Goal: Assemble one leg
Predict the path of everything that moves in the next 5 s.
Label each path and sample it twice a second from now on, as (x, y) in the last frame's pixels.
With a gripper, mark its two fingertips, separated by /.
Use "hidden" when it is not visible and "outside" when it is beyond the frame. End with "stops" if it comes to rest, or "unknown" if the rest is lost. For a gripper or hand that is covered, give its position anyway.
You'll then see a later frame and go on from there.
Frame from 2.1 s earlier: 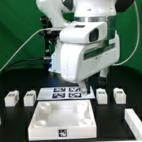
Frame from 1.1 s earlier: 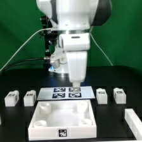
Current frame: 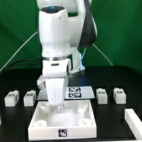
white square tabletop: (63, 119) (64, 120) (66, 120) (72, 121) (87, 125) (101, 129) stops
gripper: (60, 110)/(62, 104) (61, 108)/(61, 107) (61, 108)/(61, 107) (72, 110)/(72, 109) (90, 115)/(89, 114) (93, 115)/(93, 114) (93, 117)/(92, 113) (93, 121)/(91, 110) (93, 121)/(91, 109) (94, 105)/(95, 95) (111, 95)/(125, 88)

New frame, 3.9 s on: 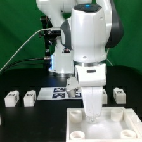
gripper: (93, 121)/(91, 109) (92, 110)/(93, 100) (108, 96)/(118, 89) (111, 93)/(132, 89) (115, 91)/(136, 89) (115, 90)/(135, 89) (113, 93)/(133, 91) (116, 94)/(135, 93) (114, 97)/(132, 96) (117, 96)/(129, 96) (119, 96)/(127, 96)

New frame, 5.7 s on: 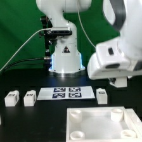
white table leg: (118, 80) (120, 72) (124, 68) (124, 70) (126, 85) (128, 102) (129, 112) (129, 115) (129, 118) (130, 121) (130, 121)
gripper: (115, 83)/(124, 82) (114, 67)/(125, 66) (112, 65)/(124, 63) (116, 65)/(129, 63) (118, 77)/(131, 75) (119, 99)/(133, 96) (122, 107)/(135, 105) (122, 108)/(134, 106) (121, 113)/(134, 110) (122, 115)/(135, 113) (122, 116)/(135, 113)

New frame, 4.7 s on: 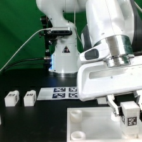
gripper: (122, 115)/(135, 113) (116, 117)/(140, 113) (114, 117)/outside (110, 113)/(139, 108) (114, 112)/outside (115, 115)/outside (123, 116)/(139, 113) (122, 116)/(136, 117) (124, 114)/(132, 118) (129, 113)/(134, 118) (121, 111)/outside

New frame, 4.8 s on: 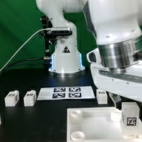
gripper: (124, 111)/(140, 119) (118, 114)/outside (117, 117)/outside (124, 116)/(138, 114) (121, 116)/(135, 117) (128, 114)/(134, 119) (126, 112)/(138, 121) (122, 112)/outside (114, 114)/outside (121, 116)/(141, 114) (122, 114)/(136, 116)

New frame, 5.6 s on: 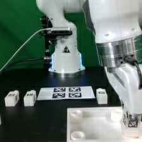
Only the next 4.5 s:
gripper: (127, 112)/(131, 118) (126, 110)/(135, 122) (117, 113)/(141, 120) (115, 116)/outside (119, 117)/outside (123, 115)/(137, 117) (127, 114)/(132, 119) (129, 113)/(132, 121) (121, 112)/(139, 123) (114, 116)/outside

